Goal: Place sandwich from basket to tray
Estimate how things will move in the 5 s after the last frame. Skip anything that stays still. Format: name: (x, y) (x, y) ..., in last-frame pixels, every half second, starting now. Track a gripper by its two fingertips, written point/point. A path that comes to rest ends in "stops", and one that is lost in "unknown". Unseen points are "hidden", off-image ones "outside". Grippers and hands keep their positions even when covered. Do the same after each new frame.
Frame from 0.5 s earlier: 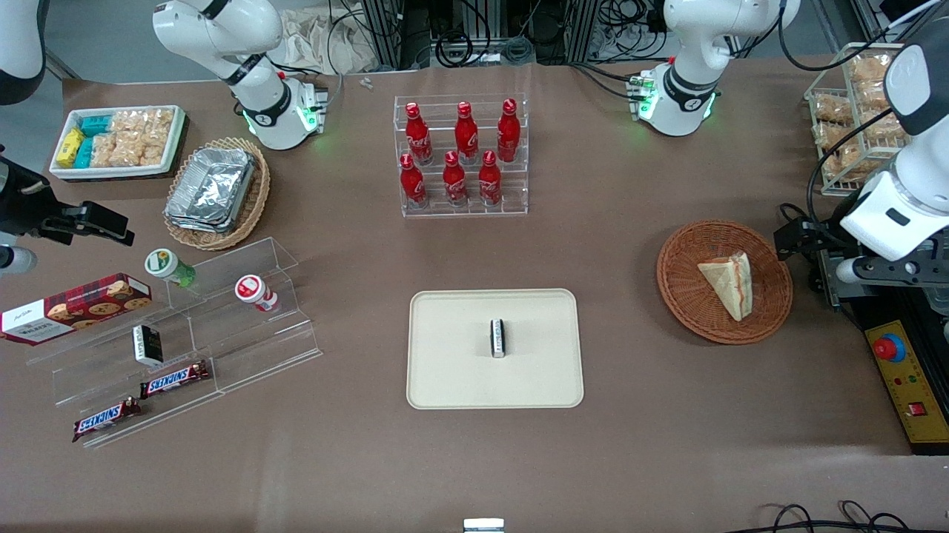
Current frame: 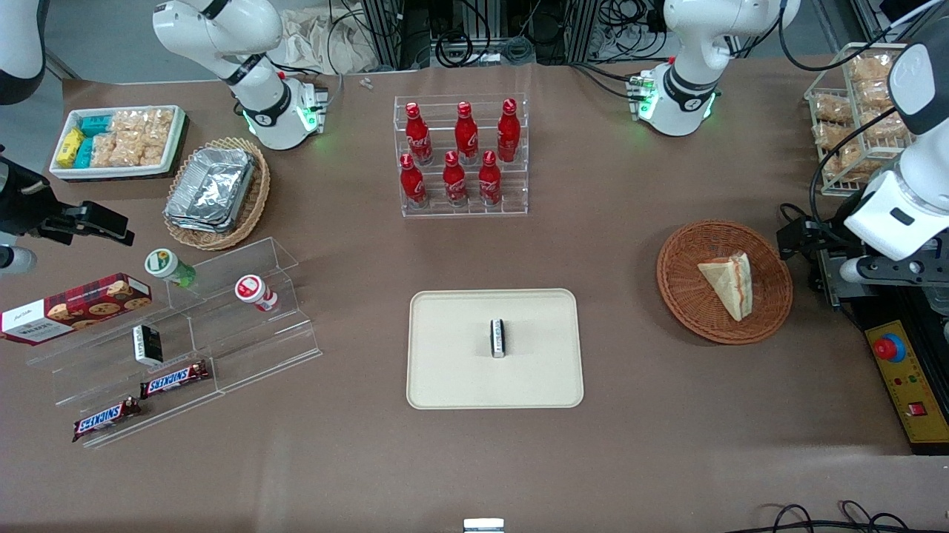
wrapped triangular sandwich: (730, 283) (730, 283) (730, 283) (730, 283) (730, 283) (730, 283) (738, 282) (746, 281) (796, 267) (785, 266) (674, 289)
gripper: (781, 256)/(841, 258) (781, 260)/(835, 252) (756, 272)/(796, 254) (741, 270)/(775, 251) (725, 274)/(757, 255) (720, 273)/(746, 257) (726, 271)/(736, 264) (739, 269)/(744, 265) (801, 248)/(808, 245) (795, 247)/(805, 244) (660, 267)/(669, 266)

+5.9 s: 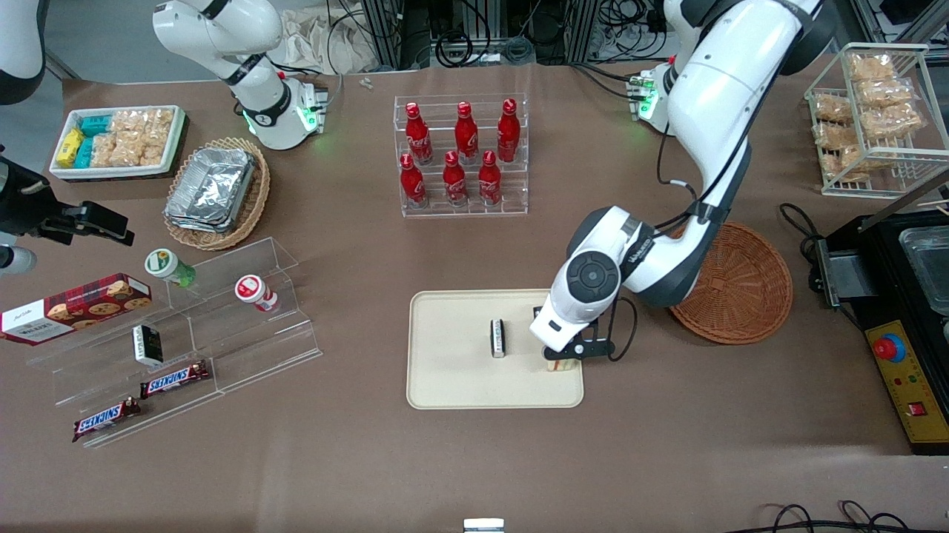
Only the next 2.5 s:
gripper: (559, 321)/(566, 320) (555, 330)/(567, 329) (540, 337)/(579, 331) (582, 339)/(630, 326) (687, 314)/(742, 301) (787, 267)/(849, 266)

